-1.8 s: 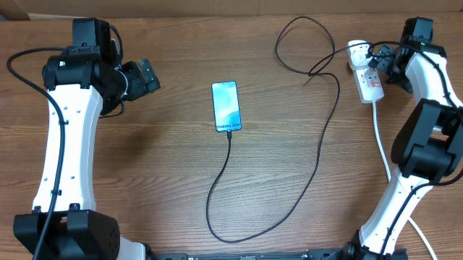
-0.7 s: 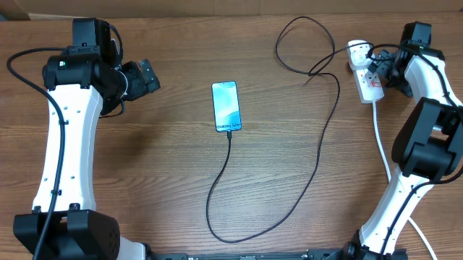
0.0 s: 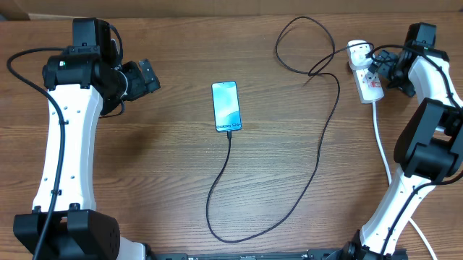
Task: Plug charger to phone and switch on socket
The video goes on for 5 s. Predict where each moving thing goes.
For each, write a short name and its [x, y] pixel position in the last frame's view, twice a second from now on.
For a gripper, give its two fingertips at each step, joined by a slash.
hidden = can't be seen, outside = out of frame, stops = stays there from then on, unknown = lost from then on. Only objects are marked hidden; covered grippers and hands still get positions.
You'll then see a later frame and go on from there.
robot's right gripper: [374, 70]/[402, 87] [372, 72]/[400, 87] [382, 59]/[413, 76] [408, 59]/[445, 85] [377, 123]/[411, 147] [358, 147]/[389, 173] [358, 135]/[389, 160] [324, 126]/[363, 118] [326, 141]/[368, 126] [319, 154]/[359, 138] [317, 153]/[356, 138]

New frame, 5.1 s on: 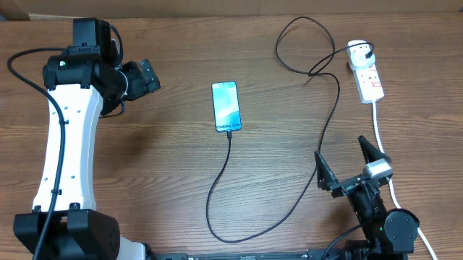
robot's left gripper: [123, 101]/[156, 83] [123, 101]/[156, 83] [123, 101]/[156, 83] [123, 101]/[156, 83] [123, 101]/[156, 83] [123, 101]/[156, 83] [123, 111]/[157, 93] [119, 115]/[156, 99] [121, 150]/[159, 139] [127, 156]/[165, 152] [136, 153]/[174, 159]

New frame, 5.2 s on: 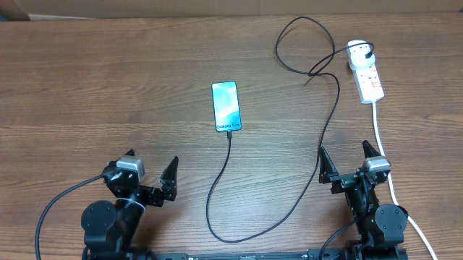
robot's left gripper: [135, 152]/[174, 158] [132, 142]/[172, 151] [131, 146]/[169, 151] [132, 151]/[169, 155] [116, 155]/[155, 151] stops

